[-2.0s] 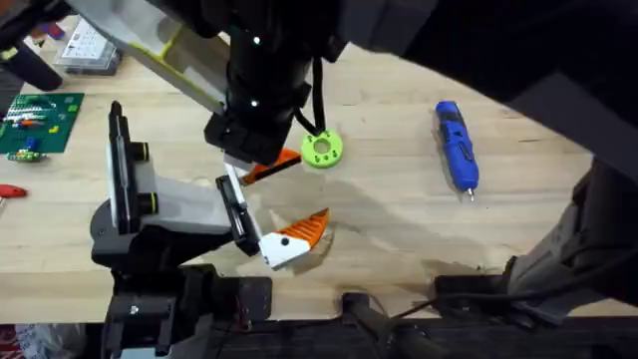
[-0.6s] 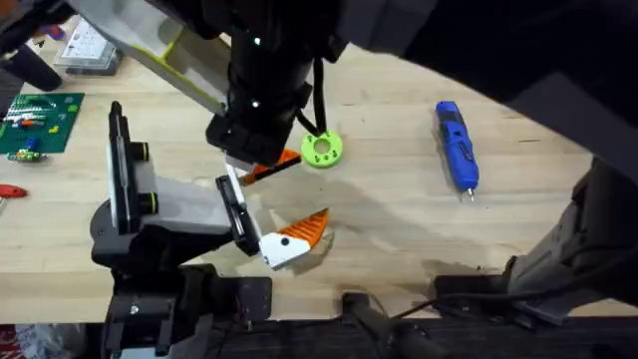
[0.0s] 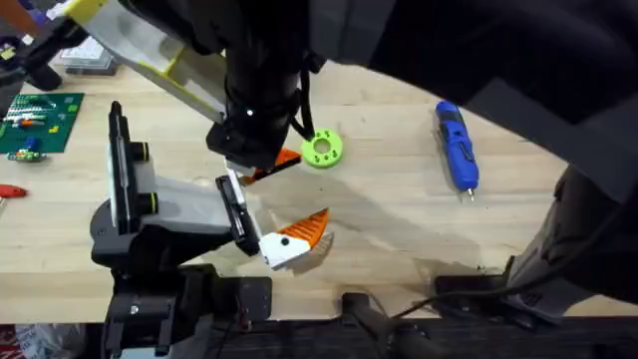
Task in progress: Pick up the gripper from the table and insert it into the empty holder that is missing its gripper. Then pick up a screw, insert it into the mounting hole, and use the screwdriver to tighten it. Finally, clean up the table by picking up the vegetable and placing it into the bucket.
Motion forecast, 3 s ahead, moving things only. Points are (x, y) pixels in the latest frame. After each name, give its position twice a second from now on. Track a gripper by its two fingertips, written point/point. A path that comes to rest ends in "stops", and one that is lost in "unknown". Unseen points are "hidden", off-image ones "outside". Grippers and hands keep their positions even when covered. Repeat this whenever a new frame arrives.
left gripper: (301, 157)/(328, 208) (301, 157)/(328, 208) (301, 157)/(328, 208) (301, 157)/(328, 208) (301, 157)/(328, 208) (301, 157)/(329, 208) (311, 176)/(317, 188)
right gripper: (231, 168)/(249, 174) (231, 168)/(249, 174) (231, 168)/(249, 174) (231, 169)/(249, 175) (221, 192)/(240, 198) (249, 203)/(269, 209) (274, 189)/(295, 196)

